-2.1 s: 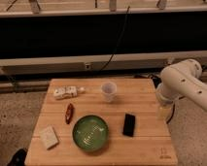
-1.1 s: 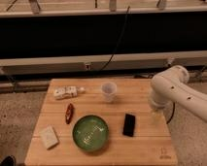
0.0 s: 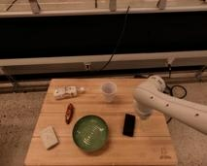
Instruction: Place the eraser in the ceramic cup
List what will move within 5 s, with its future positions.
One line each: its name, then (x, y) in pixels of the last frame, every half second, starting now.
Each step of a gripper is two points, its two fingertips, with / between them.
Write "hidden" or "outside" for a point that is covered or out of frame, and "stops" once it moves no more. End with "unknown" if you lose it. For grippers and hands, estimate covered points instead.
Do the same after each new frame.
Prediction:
robot's right gripper: (144, 131)/(133, 110) (141, 132)/(130, 112) (139, 133)/(127, 113) (138, 133)/(125, 115) (138, 134)/(125, 116) (138, 134)/(124, 117) (138, 135)/(124, 118) (138, 136)/(123, 119) (138, 136)/(123, 119) (137, 136)/(123, 120) (135, 134)/(125, 123)

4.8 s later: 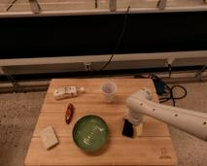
black eraser: (129, 126) (129, 127) (130, 126) (130, 124) (131, 121) (130, 115) (130, 109) (128, 103) (125, 97) (121, 91) (116, 87)
robot's right gripper: (136, 135)/(124, 121) (132, 130)/(128, 125) (131, 128)/(130, 127) (132, 127)/(131, 126) (132, 124)/(132, 123) (133, 117)/(132, 116) (132, 110)/(131, 109) (130, 104)/(129, 103) (127, 97)/(126, 96) (122, 91)/(121, 90) (119, 88)/(118, 87)

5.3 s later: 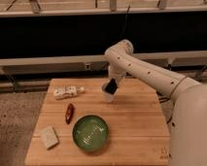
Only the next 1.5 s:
robot's right gripper: (115, 86)/(114, 85) (114, 84)/(113, 84) (115, 86)/(111, 82) (120, 89)/(105, 78)

